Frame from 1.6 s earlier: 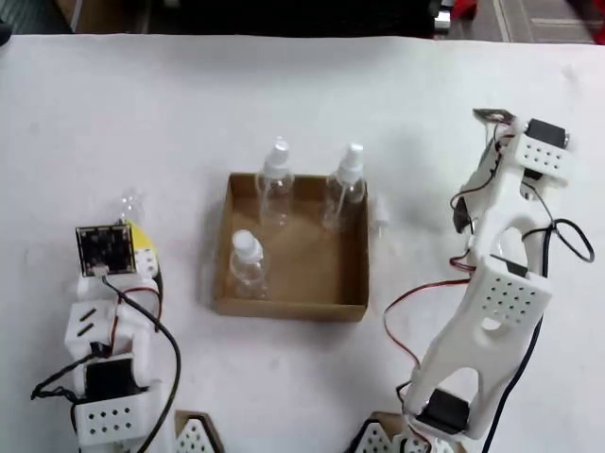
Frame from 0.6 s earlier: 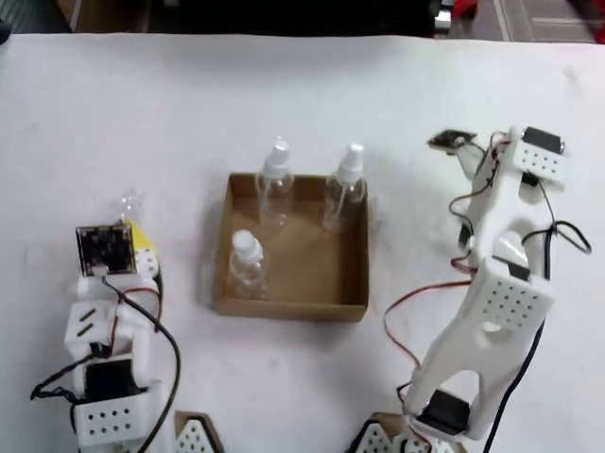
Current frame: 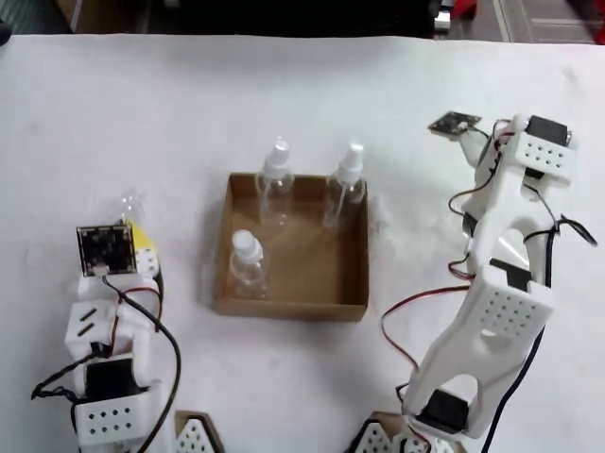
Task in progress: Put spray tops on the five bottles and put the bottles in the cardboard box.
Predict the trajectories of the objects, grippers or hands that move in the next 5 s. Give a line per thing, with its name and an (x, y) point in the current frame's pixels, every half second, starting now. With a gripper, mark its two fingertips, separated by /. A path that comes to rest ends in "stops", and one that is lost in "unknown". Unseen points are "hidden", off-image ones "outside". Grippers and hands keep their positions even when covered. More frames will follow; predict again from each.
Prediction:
clear plastic bottle: (508, 248) (504, 247) (501, 246) (497, 245) (500, 242) (517, 237) (496, 227) (436, 216) (352, 217) (313, 229) (306, 229)
right gripper: (497, 253)/(522, 230) (491, 252)/(513, 229) (484, 251)/(505, 228) (477, 250)/(496, 227) (483, 244)/(503, 223) (504, 231)/(525, 212) (481, 206)/(505, 193) (414, 181)/(442, 176) (325, 189)/(349, 180) (286, 205)/(309, 194) (280, 206)/(301, 195)

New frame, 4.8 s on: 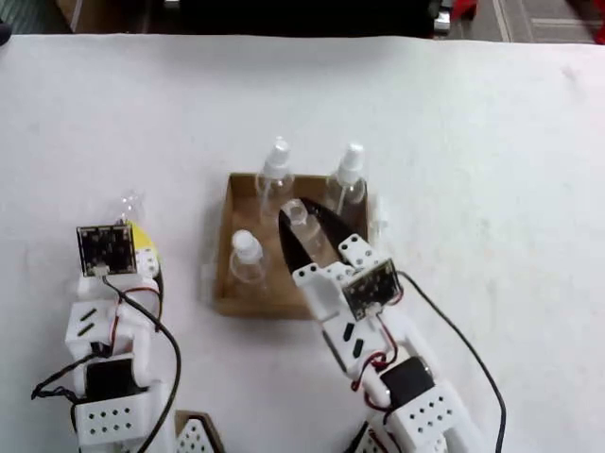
clear plastic bottle: (307, 231) (304, 225) (301, 218) (300, 215) (298, 216) (298, 218) (307, 228) stops
right gripper: (281, 210)/(302, 197) (278, 201)/(299, 191) (274, 193)/(295, 185) (273, 189)/(294, 183) (272, 191)/(292, 184) (273, 191)/(298, 183) (279, 186)/(313, 171) (304, 180)/(340, 164) (375, 181)/(411, 175) (447, 183)/(482, 185) (437, 195)/(474, 196)

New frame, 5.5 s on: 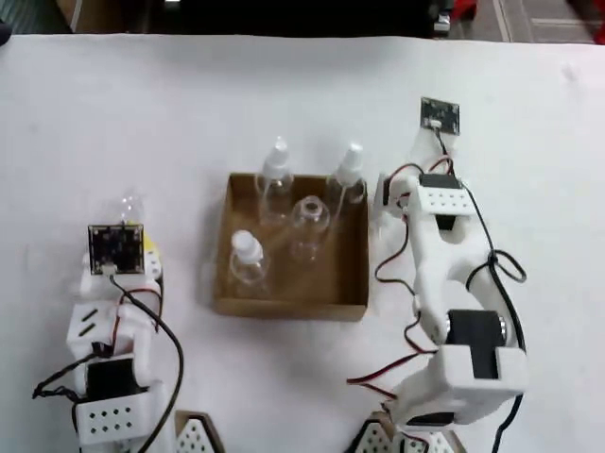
white spray top: (380, 217) (380, 217) (380, 217) (380, 219) (380, 219) (381, 221) (384, 225) (386, 226) (387, 226) (392, 227) (401, 227)
right gripper: (402, 210)/(436, 209) (396, 212)/(430, 209) (392, 213)/(427, 210) (416, 213)/(449, 214) (394, 216)/(428, 213) (388, 217)/(421, 212) (411, 215)/(442, 215) (405, 214)/(436, 213) (392, 214)/(422, 210) (397, 215)/(426, 213) (405, 217)/(433, 217)

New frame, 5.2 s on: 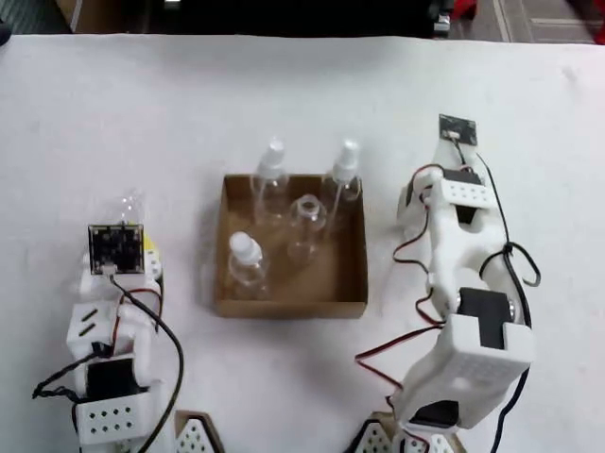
white spray top: (405, 227) (408, 226) (411, 225) (412, 225) (415, 225) (456, 146) (441, 116) (388, 116) (336, 117) (327, 116) (322, 122)
right gripper: (408, 217)/(435, 219) (411, 214)/(433, 217) (413, 211)/(432, 215) (413, 213)/(428, 215) (416, 213)/(431, 217) (448, 143)/(470, 145) (427, 113)/(454, 112) (372, 109)/(402, 105) (317, 106)/(349, 99) (309, 104)/(340, 96) (304, 110)/(334, 103)

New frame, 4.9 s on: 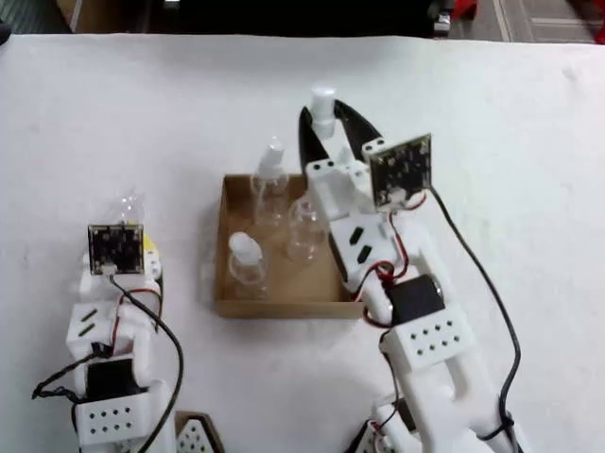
white spray top: (322, 119) (320, 135) (320, 148) (318, 164) (315, 182) (313, 199) (314, 200) (307, 200) (302, 200) (305, 199) (308, 200)
right gripper: (304, 107)/(335, 99) (302, 125)/(332, 118) (302, 137)/(330, 130) (313, 146)/(336, 140) (329, 151)/(346, 148) (346, 157)/(355, 156) (360, 168)/(369, 169) (339, 171)/(348, 170) (323, 172)/(331, 170) (325, 172)/(341, 169) (327, 175)/(368, 169)

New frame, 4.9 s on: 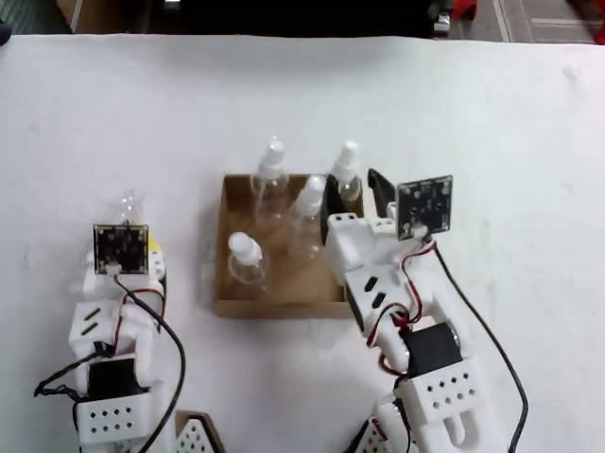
white spray top: (309, 200) (302, 201) (301, 200) (320, 198) (311, 201) (316, 200) stops
right gripper: (330, 175)/(371, 169) (317, 176)/(356, 169) (307, 177)/(346, 169) (311, 175)/(350, 166) (313, 174)/(353, 165) (310, 170)/(350, 162) (308, 172)/(348, 163) (307, 181)/(346, 171) (307, 191)/(344, 180) (306, 196)/(343, 185) (306, 196)/(343, 185)

